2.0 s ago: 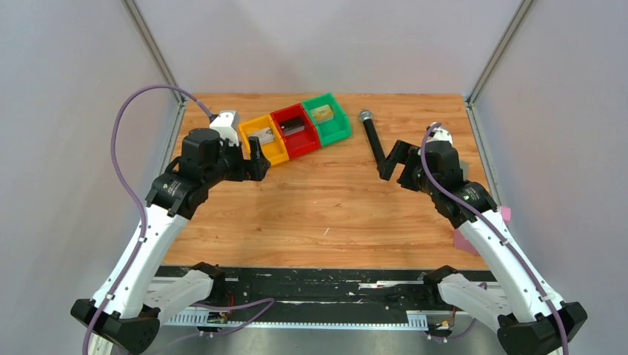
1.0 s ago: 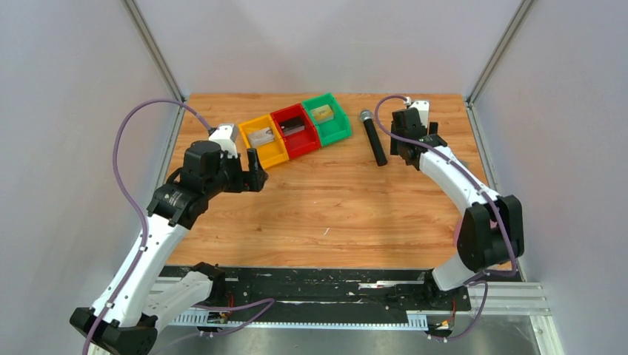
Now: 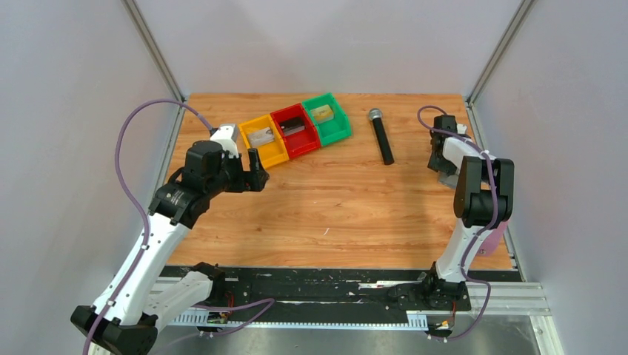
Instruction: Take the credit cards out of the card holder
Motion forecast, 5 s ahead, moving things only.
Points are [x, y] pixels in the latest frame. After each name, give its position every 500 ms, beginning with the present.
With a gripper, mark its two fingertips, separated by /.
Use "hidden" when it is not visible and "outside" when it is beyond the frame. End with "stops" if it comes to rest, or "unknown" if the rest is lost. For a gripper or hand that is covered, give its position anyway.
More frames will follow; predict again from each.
grey card holder: [454, 175] [454, 175] [454, 175] [455, 175] [444, 183] [409, 202] [362, 216] [332, 225] stops
robot's left gripper: [240, 174]/[267, 175] [241, 175]/[268, 176] [242, 175]/[268, 176] [242, 175]/[269, 176] [241, 174]/[268, 176] [241, 174]/[267, 175] [237, 180]/[264, 179] [247, 190]/[272, 189] [257, 188]/[281, 185] stops
robot's right gripper: [439, 171]/[449, 174] [446, 171]/[447, 172] [442, 172]/[453, 175] [446, 176]/[455, 178] [446, 179]/[448, 179] [397, 204]/[398, 204] [335, 223]/[336, 223] [322, 228]/[329, 227] [335, 217]/[342, 216] stops

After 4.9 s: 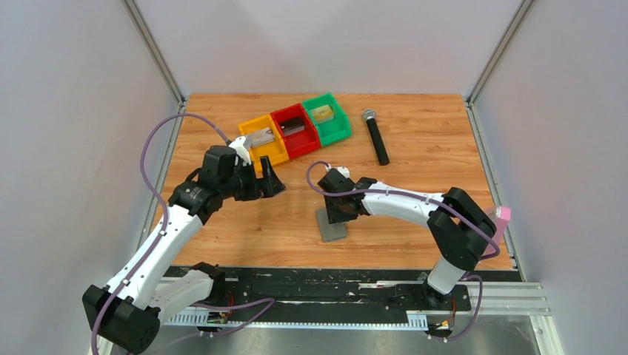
robot's left gripper: [261, 190]/[284, 187] [262, 193]/[284, 189] [263, 198]/[285, 193] [267, 202]/[288, 197] [281, 214]/[297, 207] [283, 212]/[299, 205] [283, 211]/[299, 205] [283, 213]/[298, 206] [283, 214]/[299, 208] [287, 217]/[301, 211] [290, 220]/[305, 214]
robot's right gripper: [332, 220]/[341, 219] [333, 220]/[342, 218] [334, 219]/[338, 218] [331, 220]/[333, 220] [327, 217]/[329, 217] [325, 217]/[334, 216] [328, 221]/[336, 219] [329, 224]/[338, 222] [331, 224]/[334, 223] stops

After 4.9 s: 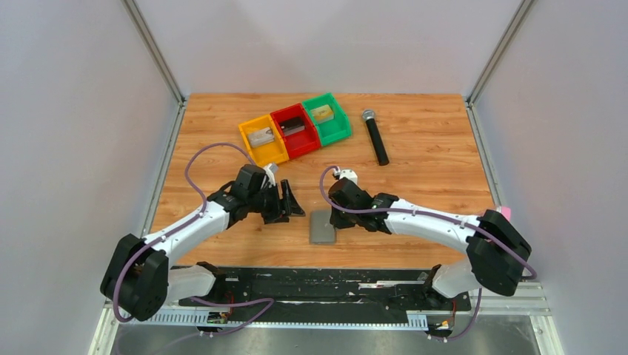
robot's left gripper: [289, 219]/[304, 213] [297, 219]/[313, 213] [298, 218]/[314, 213] [298, 219]/[313, 214] [296, 219]/[311, 216] [309, 217]/[318, 215] [311, 218]/[323, 217] [309, 220]/[322, 218] [307, 222]/[321, 221] [314, 224]/[326, 223] [324, 222]/[335, 221]
robot's right gripper: [332, 221]/[333, 221] [326, 212]/[328, 212] [321, 212]/[322, 212] [321, 209]/[322, 209] [351, 215]/[352, 215] [355, 219]/[356, 219] [359, 222]/[360, 222] [359, 222]/[360, 222] [359, 222]/[360, 222] [358, 222]/[360, 223] [355, 217]/[364, 219]

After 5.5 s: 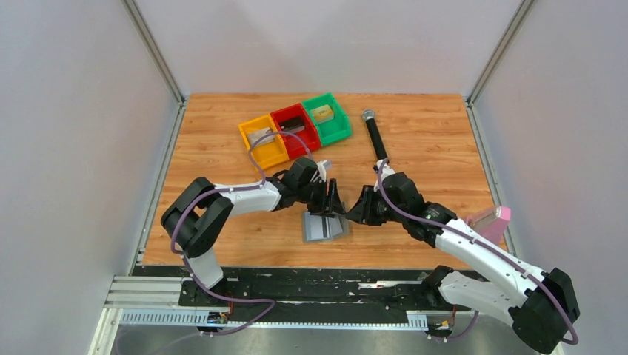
silver credit card with black stripe: [319, 226] [325, 224] [326, 223] [326, 222] [327, 222] [327, 221] [328, 221] [328, 223] [329, 225] [333, 225] [335, 224]
robot's left gripper: [335, 216]/[346, 214] [338, 215]/[349, 213] [335, 212]/[347, 211] [322, 204]/[332, 204] [318, 216]/[322, 216] [318, 221]/[321, 221] [318, 221]/[321, 221] [317, 221]/[319, 221] [316, 222]/[319, 222] [316, 222]/[318, 222] [313, 218]/[325, 217]
robot's right gripper: [347, 216]/[351, 216] [337, 222]/[341, 222] [341, 222]/[345, 222] [339, 225]/[343, 226] [335, 220]/[339, 221] [333, 221]/[337, 222] [332, 220]/[335, 221] [332, 225]/[333, 226] [335, 229]/[335, 229] [340, 227]/[341, 227] [345, 218]/[346, 218]

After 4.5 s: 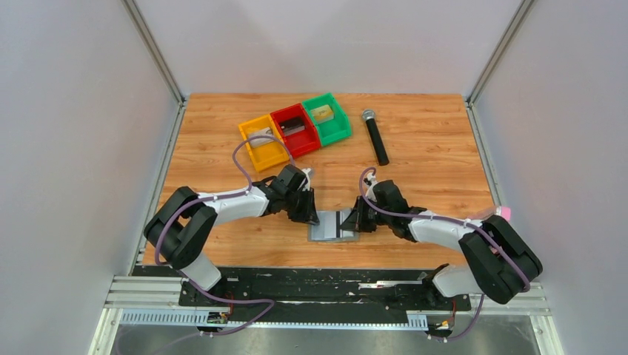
silver credit card with black stripe: [334, 225] [335, 224] [335, 224] [335, 224] [337, 225] [337, 224] [339, 221] [350, 208] [335, 193] [332, 190] [329, 195]
robot's left gripper: [315, 222]/[318, 222] [313, 217]/[325, 216] [320, 211]/[327, 210] [321, 223]/[325, 222] [324, 222]/[326, 222] [325, 223]/[326, 222] [324, 223]/[327, 222] [317, 212]/[328, 210] [306, 191]/[320, 183] [313, 197]/[323, 188] [317, 194]/[325, 187]
robot's right gripper: [341, 227]/[341, 227] [346, 218]/[346, 217] [338, 214]/[342, 214] [338, 220]/[346, 221] [336, 220]/[343, 221] [336, 220]/[341, 221] [343, 217]/[344, 218] [353, 205]/[354, 205] [341, 195]/[341, 194] [338, 194]/[338, 193] [333, 199]/[334, 198]

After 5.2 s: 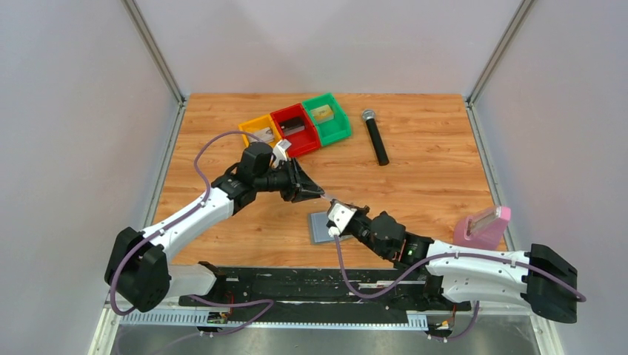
silver credit card with black stripe: [329, 196] [330, 195] [329, 204] [329, 213] [329, 219] [328, 214] [324, 186] [318, 183] [320, 191] [319, 200] [318, 203]
robot's left gripper: [321, 194]/[323, 191] [322, 192]/[322, 192] [319, 201]/[319, 201] [320, 210]/[320, 210] [320, 214]/[320, 214] [314, 205]/[320, 207] [306, 190]/[315, 191] [315, 188]/[315, 188] [315, 195]/[315, 195] [314, 204]/[314, 204] [313, 207]/[313, 207]
robot's right gripper: [332, 202]/[332, 200] [332, 212]/[339, 201] [342, 194]/[351, 186] [328, 199]/[333, 190] [325, 212]/[326, 204] [321, 205]/[321, 205] [323, 171]/[323, 171] [320, 173]/[322, 174] [329, 183]/[334, 179] [328, 181]/[330, 176] [323, 188]/[323, 187]

